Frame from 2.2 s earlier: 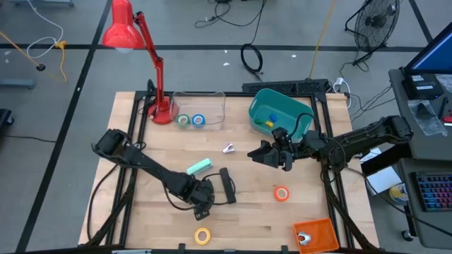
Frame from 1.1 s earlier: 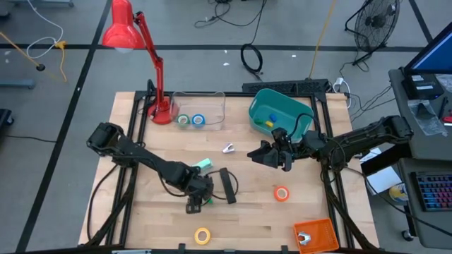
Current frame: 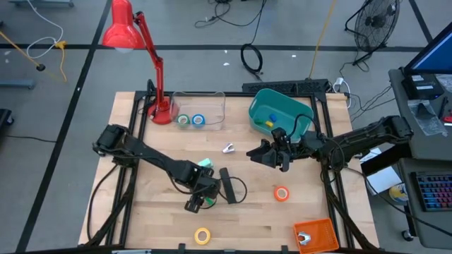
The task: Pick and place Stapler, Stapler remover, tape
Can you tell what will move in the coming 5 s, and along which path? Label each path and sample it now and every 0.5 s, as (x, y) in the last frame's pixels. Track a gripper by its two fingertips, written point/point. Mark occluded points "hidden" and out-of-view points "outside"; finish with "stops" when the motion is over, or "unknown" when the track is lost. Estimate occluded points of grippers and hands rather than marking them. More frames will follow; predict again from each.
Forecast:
robot's left gripper: (208, 190)/(204, 201) (209, 191)/(205, 201) (208, 195)/(203, 206) (208, 196)/(203, 207) (207, 198)/(204, 204) (207, 199)/(205, 204) (208, 200)/(206, 205) (208, 201)/(206, 206) (208, 201)/(207, 204) (208, 199)/(208, 202) (209, 205)/(209, 208)
robot's right gripper: (251, 158)/(247, 154) (251, 158)/(247, 154) (251, 158)/(247, 154) (250, 157)/(247, 153) (250, 157)/(247, 153) (250, 157)/(247, 153) (250, 157)/(247, 153) (250, 157)/(247, 154) (251, 158)/(247, 155) (251, 158)/(247, 155) (251, 173)/(248, 169)

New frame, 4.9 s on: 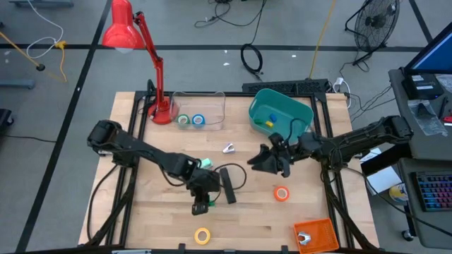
small green block: (211, 202) (228, 203) (230, 198) (228, 194) (225, 191) stops
robot's left gripper: (209, 202)/(209, 205) (227, 202)/(227, 204) (227, 198)/(226, 199) (220, 197)/(219, 199) (222, 191)/(221, 192) (219, 194)/(218, 195) (219, 193)/(218, 194) stops
robot's right gripper: (251, 167)/(247, 163) (252, 178)/(250, 174) (243, 177)/(240, 172) (229, 193)/(227, 188) (225, 194)/(224, 190) stops

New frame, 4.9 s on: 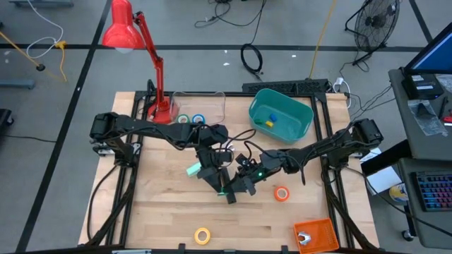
small green block: (222, 191) (221, 188) (223, 193) (236, 161) (263, 133) (268, 123) hidden hidden hidden hidden hidden
robot's left gripper: (221, 190)/(220, 192) (220, 185)/(218, 187) (226, 169)/(225, 171) (222, 174)/(221, 177) (225, 167)/(225, 171) (231, 158)/(232, 162) (231, 157)/(233, 161) (231, 161)/(232, 165) (229, 164)/(231, 168) stops
robot's right gripper: (223, 191)/(223, 190) (222, 190)/(222, 188) (224, 192)/(225, 191) (234, 164)/(235, 163) (269, 121)/(271, 120) (272, 112)/(275, 111) (265, 113)/(267, 112) (265, 111)/(268, 110) (265, 107)/(268, 106) (265, 111)/(267, 110) (265, 112)/(267, 111)

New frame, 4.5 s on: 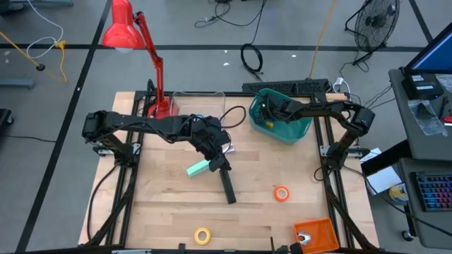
robot's left gripper: (229, 166)/(231, 170) (231, 165)/(233, 169) (232, 165)/(234, 169) (233, 165)/(234, 169) (234, 163)/(236, 168) (238, 160)/(239, 164) (232, 178)/(231, 182) (218, 195)/(217, 201) (216, 197)/(215, 203) stops
robot's right gripper: (265, 111)/(267, 110) (265, 112)/(267, 111) (263, 115)/(266, 114) (262, 116)/(268, 114) (260, 111)/(266, 109) (252, 115)/(257, 112) (250, 149)/(253, 145) (248, 169)/(251, 164) (258, 199)/(261, 193) (281, 199)/(284, 192) (279, 203)/(281, 195)

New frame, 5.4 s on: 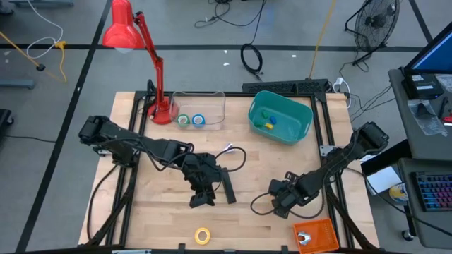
orange tape roll: hidden hidden (275, 193) (275, 193) (275, 194) (272, 194) (259, 192) (241, 176) (237, 169) (231, 166) (231, 165)
robot's left gripper: (215, 200)/(214, 206) (215, 199)/(214, 206) (219, 173)/(221, 180) (213, 161)/(215, 168) (210, 166)/(212, 173) (209, 169)/(210, 175) (210, 168)/(211, 175) (212, 158)/(214, 164) (231, 144)/(232, 152) (224, 146)/(225, 154) (223, 151)/(223, 159)
robot's right gripper: (277, 201)/(280, 193) (275, 200)/(278, 195) (245, 184)/(245, 184) (266, 193)/(267, 190) (272, 202)/(276, 194) (274, 197)/(277, 192) (266, 198)/(267, 197) (240, 179)/(240, 179) (240, 171)/(238, 170) (232, 170)/(231, 169) (231, 167)/(230, 167)

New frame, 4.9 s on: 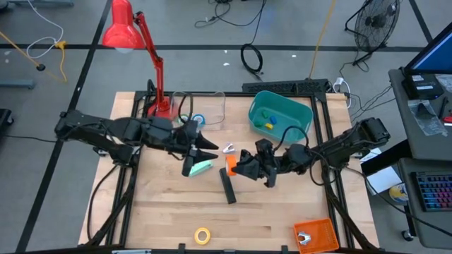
orange tape roll: (231, 165) (230, 163) (231, 162) (219, 156) (208, 134) (202, 109) (195, 107) (188, 108) (192, 106) stops
robot's left gripper: (219, 149)/(219, 157) (227, 151)/(227, 159) (233, 153)/(233, 161) (228, 158)/(228, 160) (205, 128)/(205, 129) (200, 108)/(201, 108) (190, 106)/(191, 107) (187, 104)/(188, 105) (191, 101)/(191, 102) stops
robot's right gripper: (231, 168)/(230, 167) (230, 166)/(230, 165) (230, 165)/(229, 165) (233, 166)/(228, 162) (245, 166)/(238, 161) (271, 147)/(266, 140) (274, 124)/(274, 117) (271, 124)/(271, 117) (268, 119)/(269, 113) stops

